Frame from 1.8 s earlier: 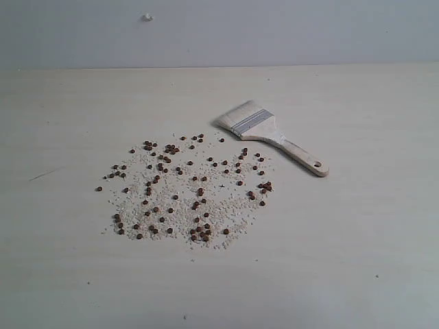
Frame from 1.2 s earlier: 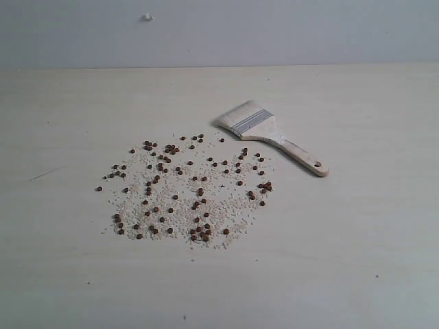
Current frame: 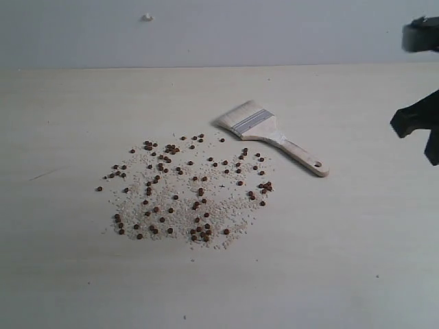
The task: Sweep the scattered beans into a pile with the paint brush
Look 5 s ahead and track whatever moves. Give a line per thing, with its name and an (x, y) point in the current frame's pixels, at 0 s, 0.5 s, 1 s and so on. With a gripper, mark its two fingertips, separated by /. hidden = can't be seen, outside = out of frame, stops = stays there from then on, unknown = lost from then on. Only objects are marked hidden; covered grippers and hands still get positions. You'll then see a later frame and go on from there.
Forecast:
wooden paint brush: (267, 135) (267, 135) (267, 135) (267, 135) (267, 135) (267, 135) (267, 135) (267, 133) (271, 124) (277, 111) (282, 129)
robot's right gripper: (429, 158)/(430, 158) (362, 138)/(371, 134) (319, 140)/(339, 127) (298, 160)/(316, 144) (305, 174)/(323, 158) (307, 173)/(322, 161) (308, 173)/(322, 160) (306, 171)/(317, 161) (308, 142)/(321, 132) (310, 113)/(323, 103) (312, 88)/(313, 87)

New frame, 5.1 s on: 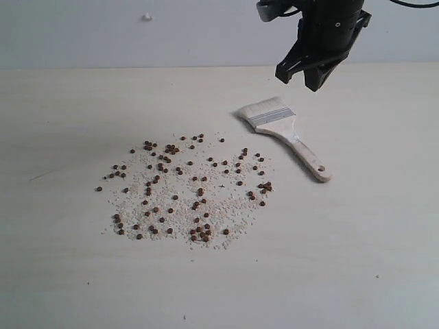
wooden paint brush: (283, 134) (283, 134) (283, 134) (283, 134) (281, 135) (281, 131) (280, 124) (279, 120) (277, 114) (276, 109) (277, 106)
robot's left gripper: outside outside outside outside outside outside outside/(5, 106) (123, 60)/(144, 84) (175, 51)/(192, 95) (229, 98)/(240, 139) (262, 94)/(276, 131)
robot's right gripper: (313, 87)/(313, 87) (307, 90)/(315, 85) (283, 144)/(307, 130) (292, 156)/(316, 144) (295, 162)/(311, 155) (297, 159)/(311, 153) (296, 138)/(310, 131) (292, 125)/(307, 119) (292, 125)/(307, 119) (282, 103)/(297, 98) (292, 101)/(307, 95)

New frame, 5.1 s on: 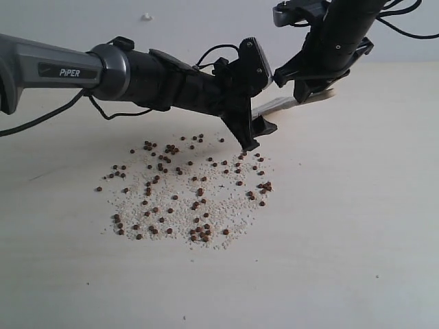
wooden paint brush: (277, 105) (273, 106) (270, 101) (270, 100) (275, 82) (247, 75) (220, 68) (214, 67) (231, 67) (244, 59) (252, 58)
robot's left gripper: (263, 95)/(278, 130) (248, 93)/(265, 127) (253, 88)/(269, 114) (262, 111)/(268, 122) (271, 96)/(275, 103) (252, 89)/(256, 95) (220, 88)/(221, 92) (223, 91)/(225, 95) (240, 94)/(240, 99) (254, 82)/(254, 88) (262, 77)/(263, 83)
robot's right gripper: (294, 100)/(309, 94) (284, 102)/(299, 97) (277, 83)/(293, 78) (270, 71)/(285, 67) outside outside outside (224, 47)/(239, 25) (245, 33)/(257, 19) (242, 12)/outside (222, 17)/(233, 4)

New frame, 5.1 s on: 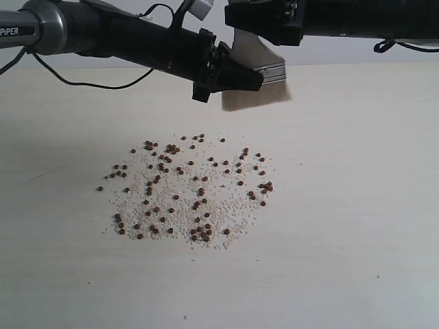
wooden paint brush: (253, 58) (240, 79) (234, 84) (236, 84) (237, 84) (251, 68) (270, 57) (284, 64) (276, 71) (248, 69) (298, 65)
robot's left gripper: (264, 78)/(264, 84) (246, 113)/(246, 118) (240, 113)/(240, 119) (241, 113)/(242, 118) (246, 97)/(249, 117) (210, 73)/(212, 87) (147, 41)/(147, 41) outside outside outside outside
robot's right gripper: (223, 17)/(233, 4) (224, 23)/(234, 13) (221, 55)/(228, 46) (221, 47)/(224, 43) (223, 43)/(225, 41) (233, 29)/(236, 27) (258, 7)/(263, 6) outside (249, 24)/(255, 23) (223, 7)/(230, 5) outside

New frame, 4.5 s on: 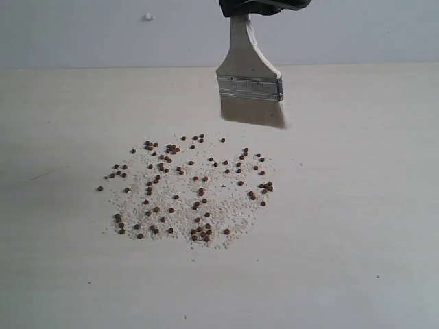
wooden paint brush: (248, 69) (298, 65) (335, 70) (322, 110) (287, 136) (241, 128) (238, 95) (225, 84) (191, 121) (185, 134) (178, 115)
brown beans and white grains: (186, 193) (186, 193) (186, 193) (186, 193) (185, 193) (183, 194) (181, 195) (181, 195) (181, 196) (180, 199) (180, 200)
robot's right gripper: (223, 7)/(230, 5) outside (331, 14)/(342, 11) (326, 86)/(335, 83) (278, 103)/(286, 102) (214, 98)/(222, 97) (216, 56)/(224, 51) (191, 78)/(195, 71) (167, 110)/(170, 103) (157, 140)/(158, 133) (153, 93)/(154, 84)

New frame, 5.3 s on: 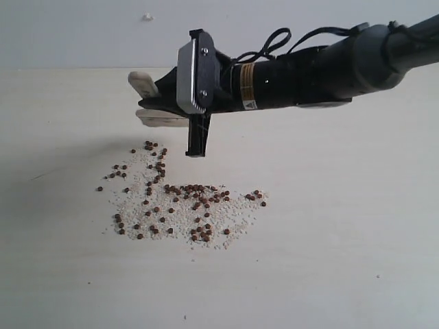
wooden paint brush: (163, 107) (150, 141) (132, 156) (112, 160) (91, 163) (90, 173) (91, 82) hidden hidden (88, 182) (121, 173)
brown beans and white grains: (180, 200) (181, 206) (181, 209) (182, 211) (182, 212) (183, 214) (183, 214) hidden hidden (186, 214) (197, 213)
robot's right gripper: (140, 101)/(141, 92) (130, 128)/(129, 120) (116, 101)/(115, 94) (77, 136)/(76, 128) (67, 163)/(67, 155) (61, 162)/(61, 155) (61, 31)/(69, 28) (55, 83)/(67, 84) (58, 142)/(69, 142) (87, 145)/(96, 144) (113, 139)/(122, 138)

